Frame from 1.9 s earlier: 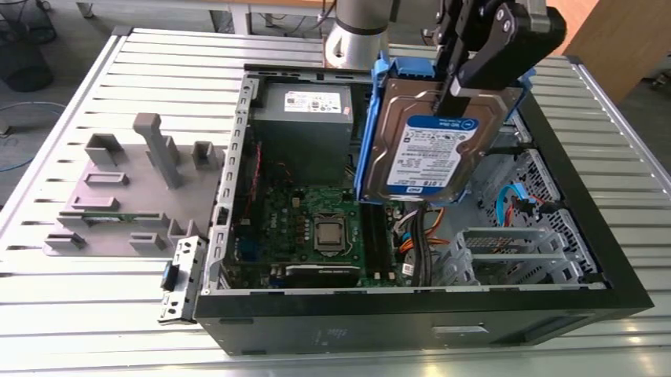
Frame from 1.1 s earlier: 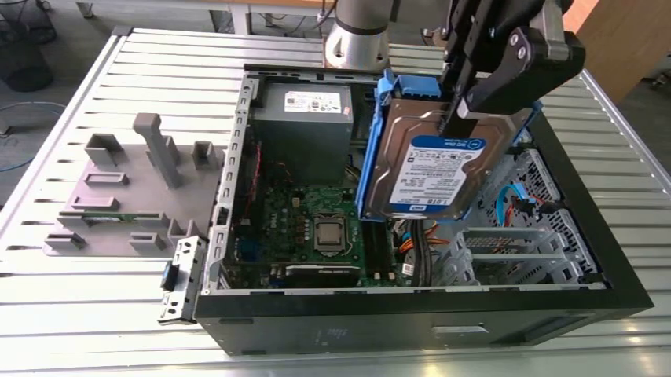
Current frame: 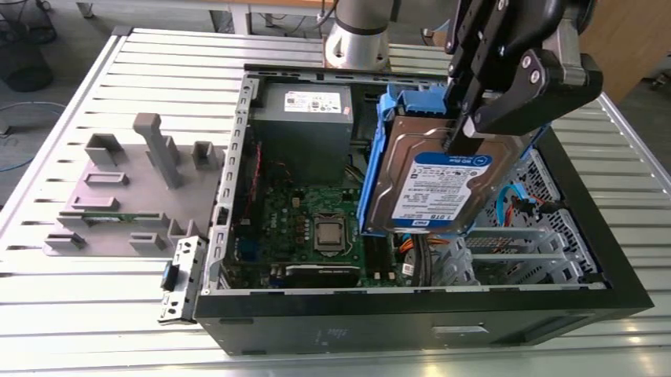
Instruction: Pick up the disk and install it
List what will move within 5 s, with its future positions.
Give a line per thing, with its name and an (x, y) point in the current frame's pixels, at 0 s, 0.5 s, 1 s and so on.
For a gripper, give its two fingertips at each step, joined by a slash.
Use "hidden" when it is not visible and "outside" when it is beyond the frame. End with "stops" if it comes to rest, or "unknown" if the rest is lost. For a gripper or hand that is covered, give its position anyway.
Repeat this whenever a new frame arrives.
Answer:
hard disk in blue caddy: (447, 168) (446, 165) (451, 165) (459, 165) (474, 166) (489, 166) (501, 168) (512, 170) (524, 173) (535, 175) (544, 177)
black robot gripper: (460, 154)/(454, 138) (460, 152)/(453, 136) (465, 151)/(458, 135) (475, 152)/(468, 136) (492, 152)/(484, 137) (509, 153)/(501, 137) (523, 155)/(514, 139) (536, 157)/(527, 141) (549, 160)/(540, 144) (562, 162)/(552, 146) (571, 165)/(562, 150)

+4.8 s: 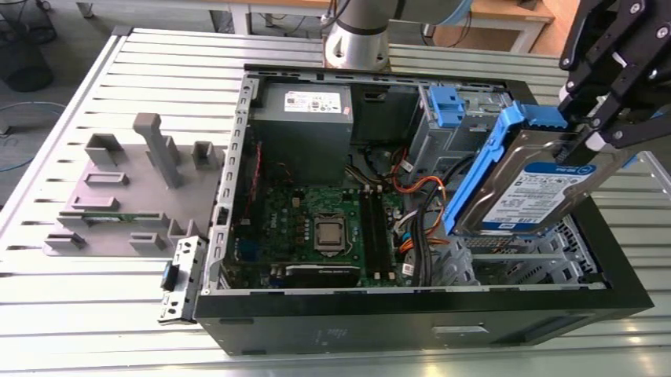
hard disk in blue caddy: (542, 176) (546, 179) (550, 183) (554, 185) (558, 186) (562, 187) (562, 187) (563, 189) stops
black robot gripper: (569, 163)/(560, 148) (573, 168)/(564, 152) (578, 172)/(568, 157) (584, 175)/(574, 159) (589, 176)/(578, 161) (593, 178)/(583, 162) (593, 178)/(583, 162) (595, 180)/(584, 164) stops

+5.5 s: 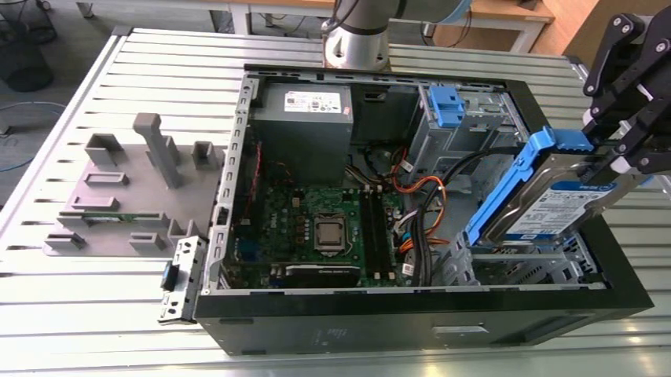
hard disk in blue caddy: (564, 192) (563, 192) (562, 193) (561, 194) (561, 195) (559, 198) (555, 202) (548, 207) (544, 211) (541, 214) (538, 216)
black robot gripper: (594, 183)/(584, 168) (593, 185)/(583, 169) (592, 186)/(582, 170) (591, 187)/(581, 172) (590, 188)/(580, 173) (587, 191)/(577, 176) (581, 196)/(571, 181) (574, 202)/(565, 187) (569, 206)/(560, 191) (565, 209)/(556, 195) (562, 212)/(553, 197)

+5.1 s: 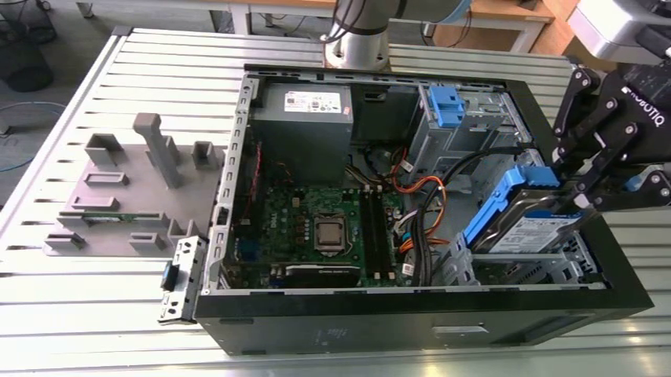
hard disk in blue caddy: (538, 217) (533, 221) (529, 225) (524, 229) (521, 232) (517, 235) (514, 238) (511, 240) (511, 241) (506, 246) (500, 254)
black robot gripper: (561, 213)/(553, 198) (554, 219)/(547, 204) (548, 224)/(541, 209) (543, 229)/(536, 215) (538, 234)/(531, 220) (533, 238)/(526, 224) (528, 241)/(522, 228) (525, 245)/(518, 232) (523, 246)/(517, 234) (524, 247)/(516, 230) (524, 249)/(514, 225)

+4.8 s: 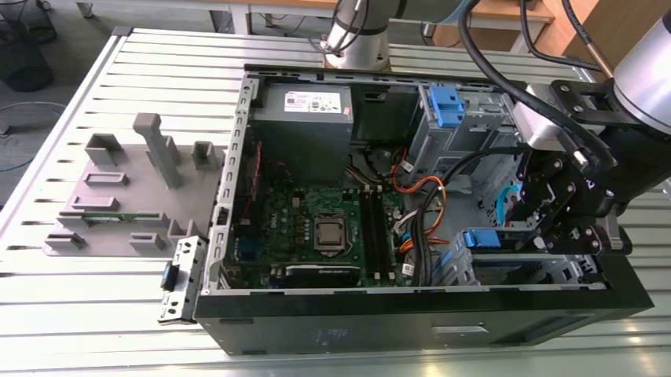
black robot gripper: (524, 249)/(514, 225) (523, 248)/(513, 224) (521, 246)/(511, 221) (522, 245)/(511, 220) (523, 244)/(512, 219) (523, 243)/(513, 218) (524, 242)/(513, 217) (526, 241)/(515, 216) (529, 238)/(518, 213) (529, 236)/(519, 210) (529, 233)/(518, 208)

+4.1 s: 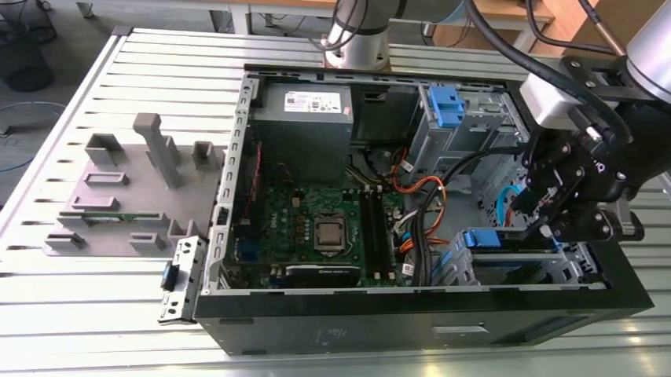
black robot gripper: (529, 238)/(519, 213) (529, 235)/(519, 210) (529, 233)/(518, 207) (529, 230)/(518, 204) (529, 229)/(519, 202) (531, 228)/(520, 201) stops

